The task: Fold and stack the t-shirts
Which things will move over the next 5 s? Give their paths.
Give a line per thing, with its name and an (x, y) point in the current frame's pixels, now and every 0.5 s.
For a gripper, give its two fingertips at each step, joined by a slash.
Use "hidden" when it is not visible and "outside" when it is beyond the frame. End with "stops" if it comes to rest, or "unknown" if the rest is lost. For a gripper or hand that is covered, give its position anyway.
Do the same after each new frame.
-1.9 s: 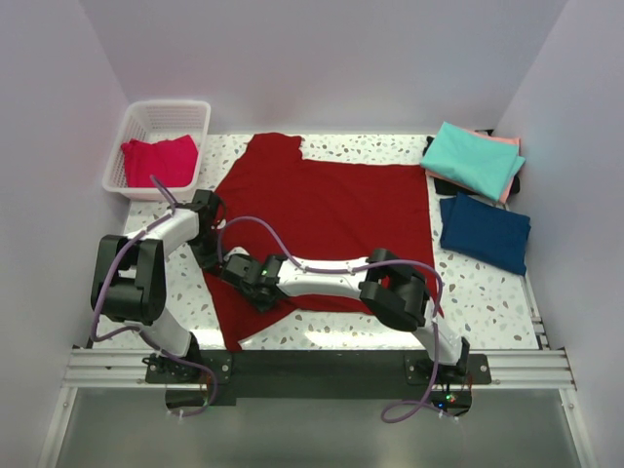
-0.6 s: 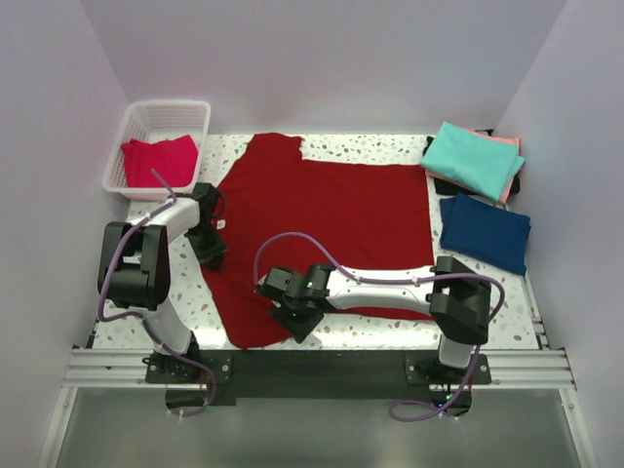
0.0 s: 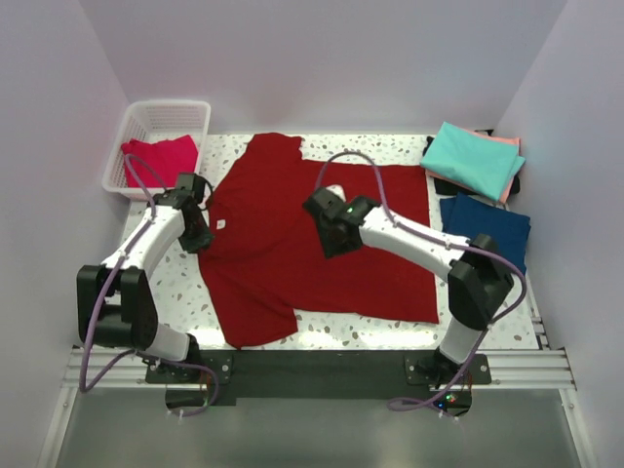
robot's left gripper: (201, 251)/(203, 251) (222, 282)/(225, 282) (227, 306)/(229, 305) (232, 318)/(234, 318) (227, 329)/(228, 329) (234, 301)/(236, 301) (248, 199)/(256, 196) (252, 166)/(261, 165) (243, 147)/(254, 145) (253, 139)/(264, 137) (256, 136)/(268, 134)
robot's right gripper: (332, 254)/(343, 250) (366, 243)/(381, 242) (366, 251)/(380, 250) (365, 251)/(379, 251) (367, 257)/(381, 257) (373, 258)/(387, 258) (366, 192)/(382, 193) (370, 193)/(385, 194) (373, 182)/(388, 183) (373, 178)/(388, 180) (375, 184)/(390, 186)

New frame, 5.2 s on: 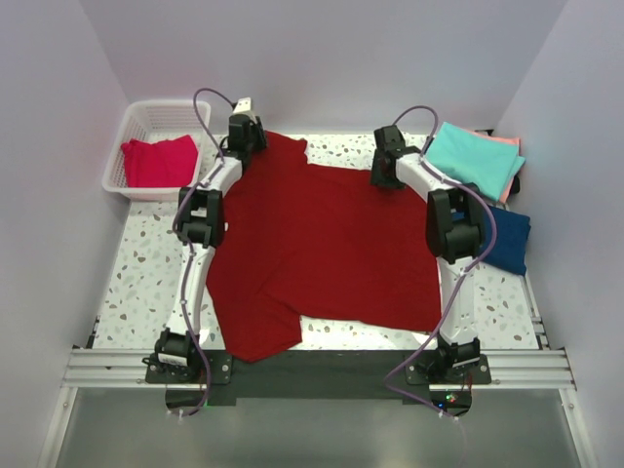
robot's left gripper: (259, 137)/(266, 136) (265, 139)/(274, 140) (266, 142)/(266, 142) (263, 141)/(263, 141) (260, 123)/(260, 123) (257, 131)/(257, 131) (253, 127)/(253, 127) (250, 128)/(250, 128) (249, 126)/(249, 126) (249, 124)/(249, 124) (250, 138)/(250, 138)
robot's right gripper: (380, 184)/(395, 187) (382, 178)/(397, 182) (383, 182)/(398, 185) (405, 182)/(420, 187) (413, 174)/(430, 180) (418, 176)/(435, 181) (412, 174)/(425, 178) (405, 174)/(414, 177) (409, 175)/(409, 175) (420, 167)/(420, 167) (422, 160)/(422, 160)

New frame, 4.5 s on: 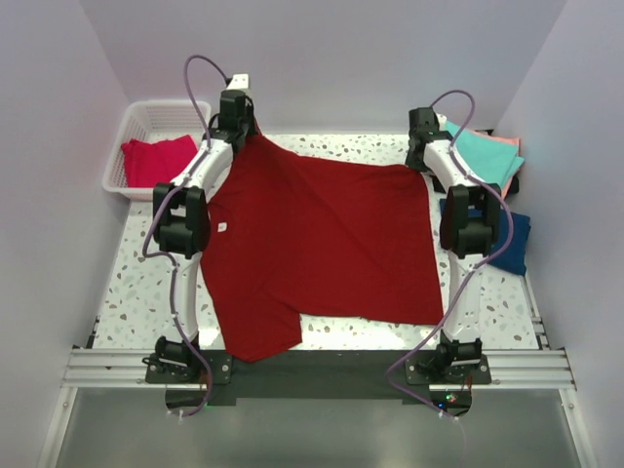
dark red t-shirt: (312, 241) (313, 242) (313, 245) (314, 253) (314, 264) (314, 266) (314, 271) (314, 275) (314, 276) (314, 276) (313, 270)
robot's left gripper: (249, 123)/(249, 123) (250, 137)/(250, 137) (245, 145)/(245, 145) (242, 170)/(242, 170) (235, 193)/(235, 193) (229, 216)/(229, 216) (221, 225)/(221, 225) (213, 232)/(227, 231) (221, 202)/(236, 200) (231, 206)/(245, 204) (230, 216)/(242, 214)
robot's right gripper: (420, 169)/(420, 169) (422, 160)/(422, 160) (425, 163)/(425, 163) (425, 193)/(425, 193) (425, 213)/(425, 213) (420, 231)/(420, 231) (417, 247)/(417, 247) (424, 254)/(426, 255) (424, 262)/(435, 265) (415, 250)/(425, 253) (407, 239)/(417, 241)

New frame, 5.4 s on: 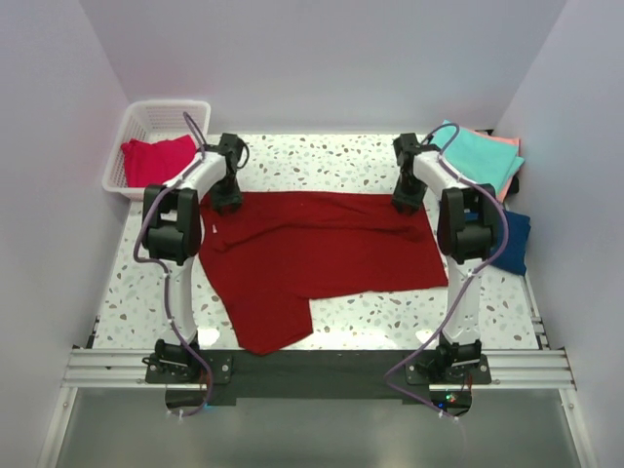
dark red t-shirt: (313, 256) (313, 249) (313, 246) (313, 246) (313, 246) (313, 246) (313, 246) (313, 246) (312, 246) (309, 241) (309, 240)
robot's left gripper: (222, 214)/(232, 212) (218, 200)/(230, 197) (224, 188)/(237, 185) (227, 196)/(240, 193) (227, 196)/(240, 193) (225, 199)/(238, 197) (222, 212)/(235, 210) stops
robot's right gripper: (402, 212)/(411, 214) (402, 199)/(412, 202) (404, 192)/(419, 198) (403, 215)/(418, 220) (401, 221)/(415, 226) (403, 234)/(405, 235) (405, 230)/(411, 233) (405, 237)/(414, 240) (404, 239)/(409, 241) (410, 222)/(410, 222) (409, 207)/(420, 211)

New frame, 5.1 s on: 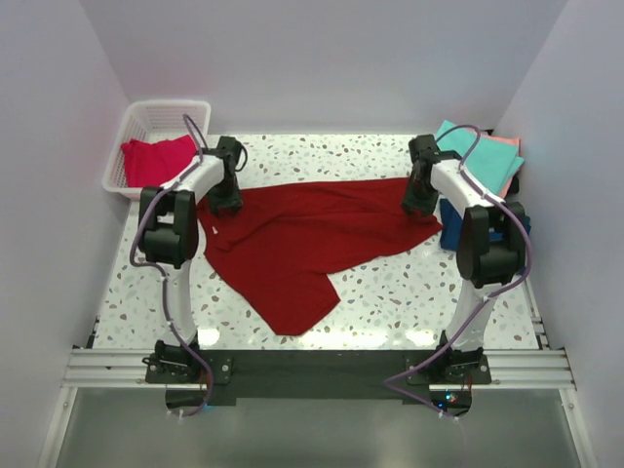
dark red t-shirt: (309, 240) (309, 241) (309, 241) (308, 243) (300, 252) (295, 257) stops
robot's left gripper: (220, 216)/(232, 214) (245, 217)/(260, 216) (252, 262)/(266, 264) (241, 285)/(254, 287) (216, 296)/(230, 297) (201, 274)/(212, 272) (210, 247)/(222, 244) (213, 232)/(225, 229) (216, 237)/(227, 235) stops
robot's right gripper: (410, 213)/(420, 217) (413, 228)/(423, 231) (409, 226)/(419, 228) (408, 223)/(417, 226) (410, 221)/(419, 223) (411, 234)/(420, 236) (392, 225)/(401, 227) (392, 222)/(396, 223) (396, 213)/(396, 213) (397, 213)/(397, 213) (404, 211)/(404, 211)

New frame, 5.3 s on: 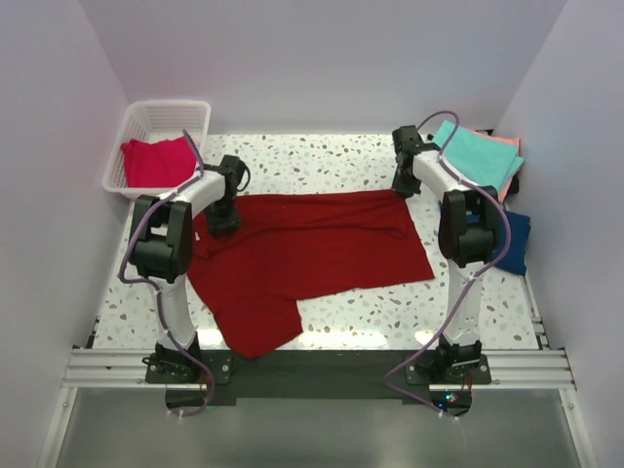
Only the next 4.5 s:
robot's right gripper: (406, 197)/(406, 197) (400, 197)/(411, 199) (402, 213)/(415, 216) (395, 224)/(403, 226) (397, 200)/(397, 200) (391, 165)/(391, 165) (387, 148)/(387, 148) (386, 128)/(386, 128) (392, 180)/(392, 180) (410, 220)/(410, 220)

